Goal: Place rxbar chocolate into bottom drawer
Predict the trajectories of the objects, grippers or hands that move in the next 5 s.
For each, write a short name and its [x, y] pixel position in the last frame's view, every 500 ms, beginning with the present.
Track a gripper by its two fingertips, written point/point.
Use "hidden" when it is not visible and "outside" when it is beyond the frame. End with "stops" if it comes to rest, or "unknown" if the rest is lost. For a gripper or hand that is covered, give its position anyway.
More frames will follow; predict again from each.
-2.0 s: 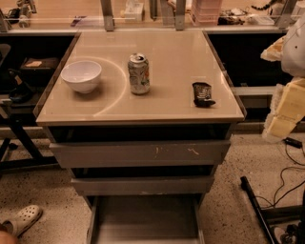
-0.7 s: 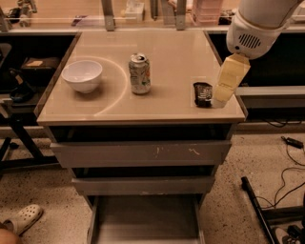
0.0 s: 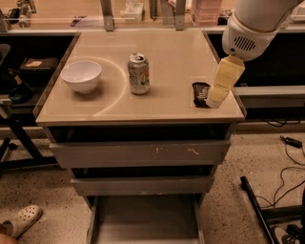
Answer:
robot gripper with yellow fingers: [212, 105]/[230, 45] [194, 106]/[214, 54] [184, 106]/[207, 62] [183, 104]/[208, 66] [181, 102]/[208, 69] [181, 103]/[210, 75] [183, 107]/[213, 81] [185, 107]/[210, 85] [189, 103]/[203, 93] [191, 101]/[202, 94] [192, 102]/[202, 94]

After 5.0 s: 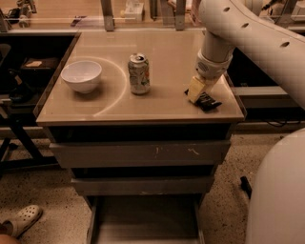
black RXBAR chocolate bar: [203, 99] [206, 101] [213, 109] [213, 118] [214, 119] [213, 135] [213, 151] [199, 171] [185, 191] [170, 207] [168, 209]
robot gripper with yellow fingers: [192, 102]/[202, 94] [195, 104]/[205, 97] [201, 111]/[212, 103] [201, 121]/[212, 113] [202, 122]/[213, 113] [200, 137]/[211, 128] [197, 152]/[208, 144] [184, 172]/[195, 164] [172, 192]/[183, 184] [158, 207]/[169, 200] [156, 210]/[167, 203]

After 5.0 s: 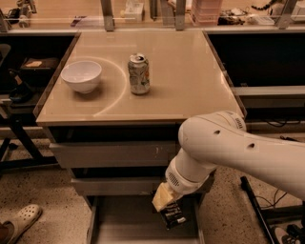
black RXBAR chocolate bar: [168, 209] [157, 216] [146, 223] [145, 227] [141, 234] [138, 235] [135, 236] [132, 237] [127, 234] [128, 233] [131, 230]
robot gripper with yellow fingers: [156, 210]/[167, 203] [146, 216]/[157, 210] [135, 222]/[146, 217] [134, 226]/[145, 222] [132, 233]/[142, 229] [130, 234]/[140, 231] [128, 235]/[138, 233] [125, 237]/[135, 235] [122, 234]/[133, 233] [124, 230]/[134, 231] [126, 224]/[136, 228]

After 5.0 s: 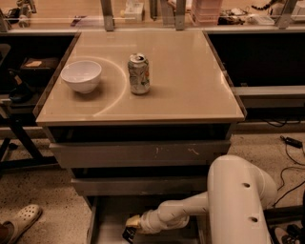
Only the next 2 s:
robot gripper with yellow fingers: [126, 224]/[136, 228] [128, 223]/[138, 227] [129, 222]/[138, 226] [129, 222]/[142, 229] [130, 223]/[145, 232]

